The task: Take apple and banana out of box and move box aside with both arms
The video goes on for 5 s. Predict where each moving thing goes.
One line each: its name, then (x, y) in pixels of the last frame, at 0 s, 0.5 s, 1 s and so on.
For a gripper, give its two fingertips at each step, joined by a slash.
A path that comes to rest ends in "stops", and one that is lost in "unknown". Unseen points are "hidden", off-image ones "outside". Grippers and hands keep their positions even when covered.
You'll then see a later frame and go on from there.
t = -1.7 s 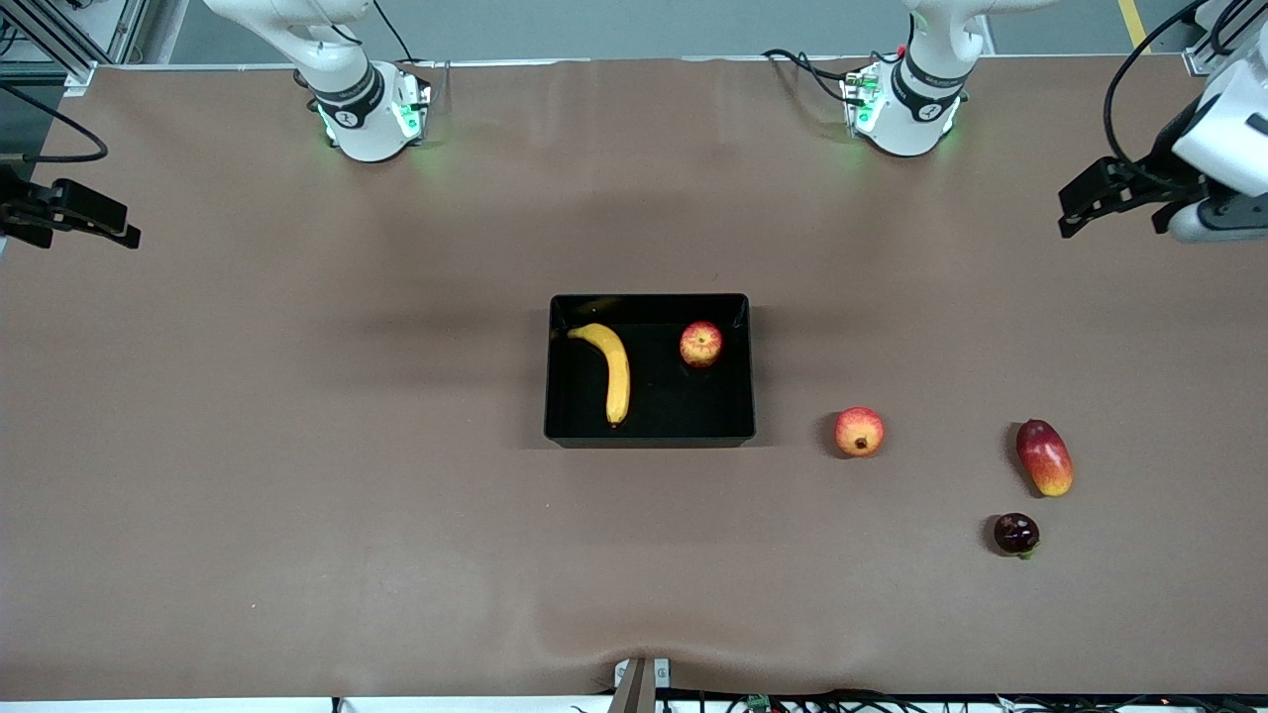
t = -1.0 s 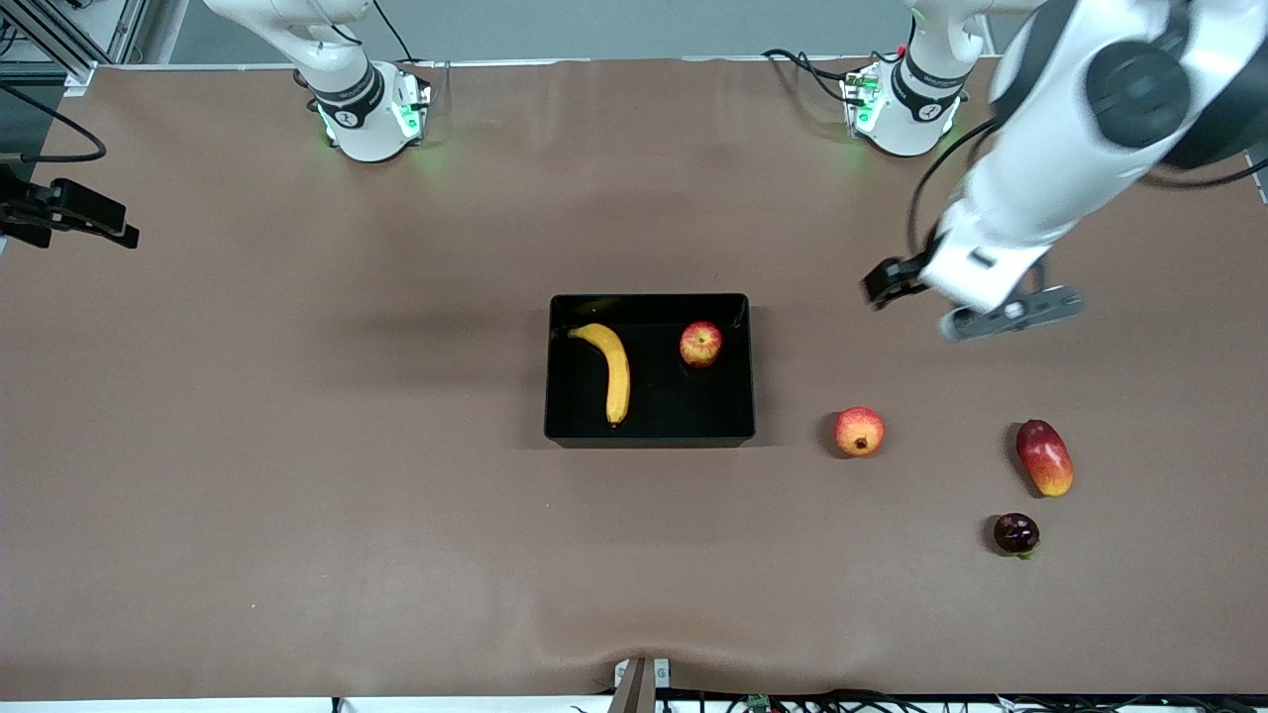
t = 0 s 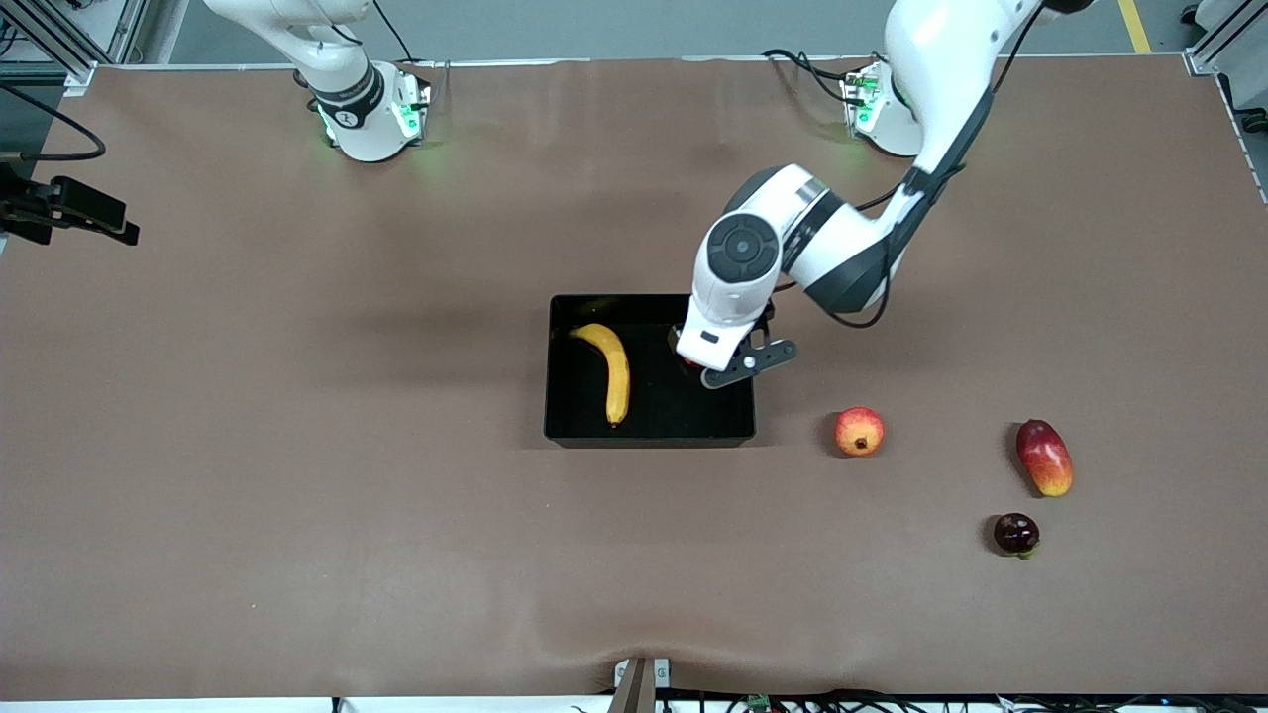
red apple: (701, 345) hidden hidden hidden (792, 376) (856, 401) (944, 437) (954, 465) (964, 477) stops
robot's left gripper: (690, 347)/(743, 327) (676, 352)/(725, 333) (678, 350)/(723, 332) (674, 361)/(712, 347) (741, 371)/(786, 352) (879, 392)/(927, 375) (943, 440)/(985, 425) (933, 470)/(972, 459) (954, 484)/(993, 472) (947, 485)/(1002, 471) (867, 428)/(927, 412)
robot's right gripper: (54, 237)/(135, 237) (54, 236)/(134, 237) (51, 242)/(132, 243) (30, 310)/(116, 309) (11, 369)/(100, 370) (67, 437)/(155, 432) (145, 446)/(230, 434) (194, 463)/(277, 447) (238, 468)/(318, 449) (240, 468)/(320, 449) (249, 465)/(328, 445)

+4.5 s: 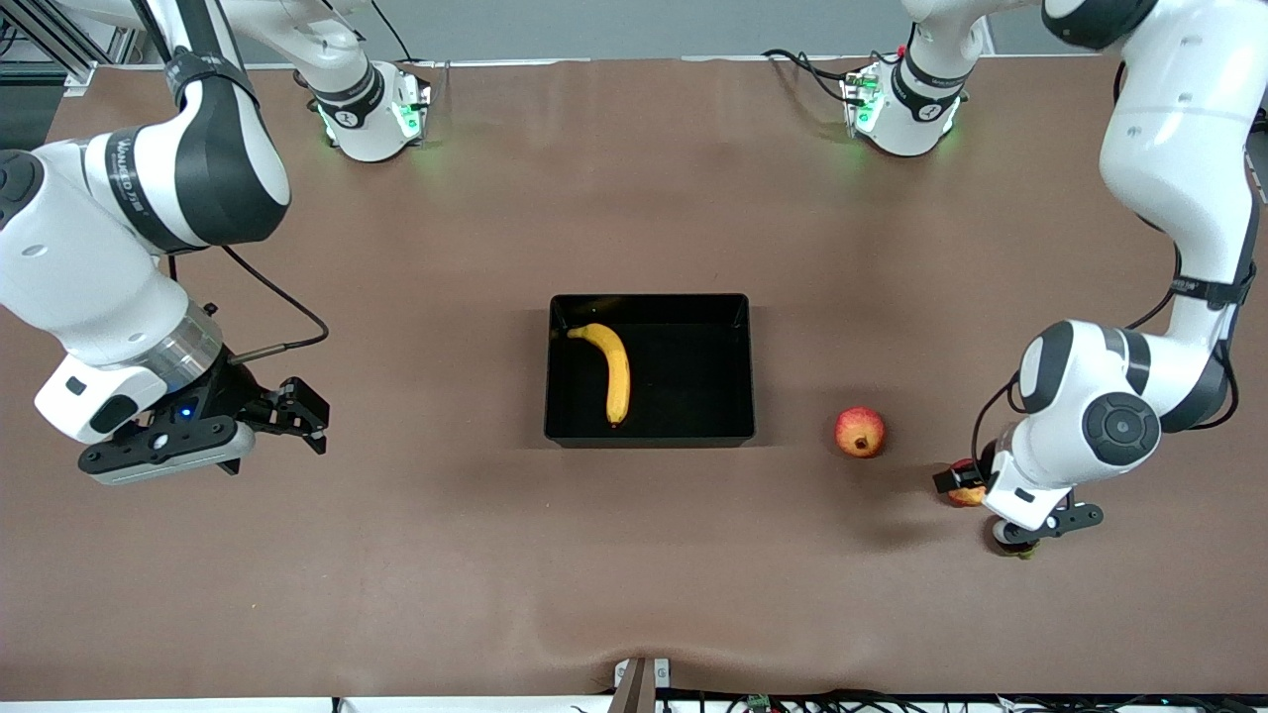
yellow banana: (608, 370) (608, 370) (608, 370) (608, 370) (608, 370) (608, 370) (608, 370) (608, 370) (607, 370) (606, 381) (659, 403)
robot's left gripper: (947, 485)/(1002, 471) (867, 428)/(927, 412) (722, 367)/(781, 350) (643, 358)/(699, 348) (610, 365)/(663, 360) (606, 367)/(656, 363) (602, 363)/(651, 360) (594, 362)/(642, 359) (602, 367)/(623, 366) (601, 377)/(623, 375) (653, 399)/(678, 395)
robot's right gripper: (240, 468)/(320, 449) (249, 465)/(328, 445) (258, 465)/(336, 445) (280, 471)/(354, 452) (308, 474)/(378, 455) (349, 471)/(414, 450) (378, 470)/(439, 449) (394, 461)/(453, 439) (408, 450)/(465, 428) (392, 465)/(450, 446) (418, 454)/(473, 438)

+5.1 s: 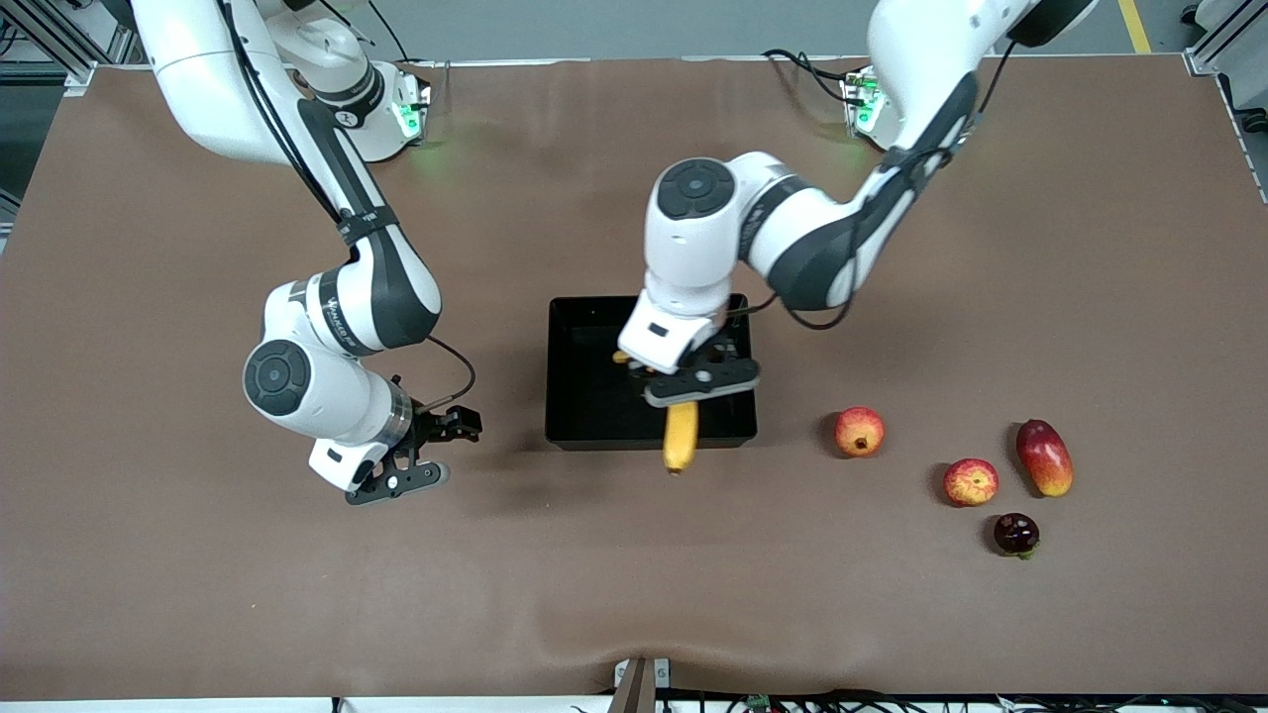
yellow banana: (668, 406) (783, 424) (894, 417) (926, 409) (933, 404) (924, 404) stops
black box: (650, 370) (650, 370) (650, 370) (650, 370) (650, 371) (652, 372) (654, 374) (614, 394) (515, 398) (394, 392) (268, 399)
robot's left gripper: (666, 402)/(692, 397) (779, 418)/(805, 413) (893, 411)/(919, 407) (952, 411)/(977, 414) (924, 404)/(946, 410) (916, 408)/(964, 419) (972, 418)/(1040, 428) (1014, 398)/(1094, 403) (1023, 366)/(1101, 360) (1023, 345)/(1101, 330) (1024, 333)/(1105, 318)
robot's right gripper: (418, 451)/(473, 435) (424, 439)/(478, 422) (469, 409)/(521, 390) (518, 363)/(570, 351) (527, 369)/(578, 356) (544, 362)/(589, 356) (562, 365)/(566, 365) (523, 380)/(525, 380) (428, 377)/(429, 377) (311, 375)/(313, 375) (172, 381)/(174, 381)

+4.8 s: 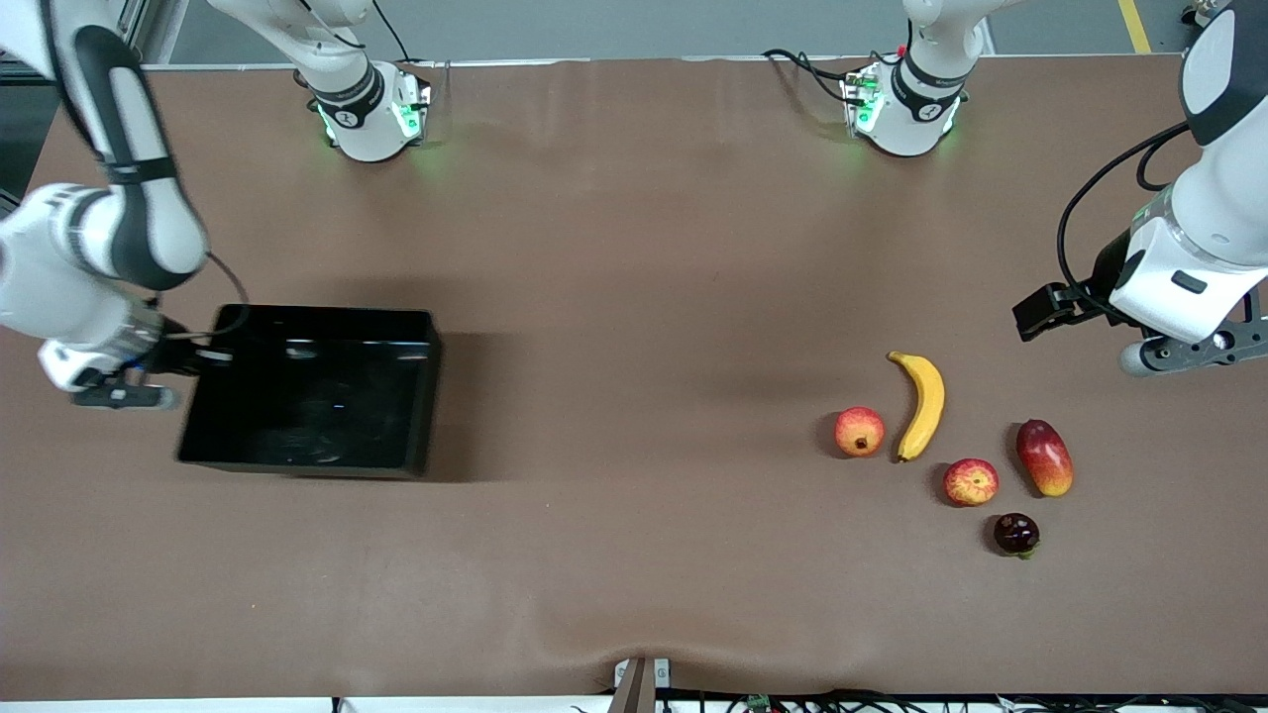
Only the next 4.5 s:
black box: (311, 392) (210, 408) (208, 416) stops
robot's left gripper: (1024, 334)/(1105, 319) (1028, 329)/(1110, 314) (1037, 301)/(1125, 288) (1044, 264)/(1130, 254) (1050, 233)/(1137, 224) (1059, 233)/(1146, 222) (1061, 233)/(1147, 222) (1068, 233)/(1153, 221) (1068, 233)/(1154, 221) (1081, 235)/(1166, 221)
robot's right gripper: (226, 377)/(228, 377) (135, 397)/(137, 397) (136, 400)/(138, 400) (135, 410)/(142, 411) (79, 450)/(128, 445) (128, 448)/(192, 438) (158, 370)/(227, 365) (112, 303)/(186, 299) (88, 263)/(165, 262) (70, 243)/(151, 243)

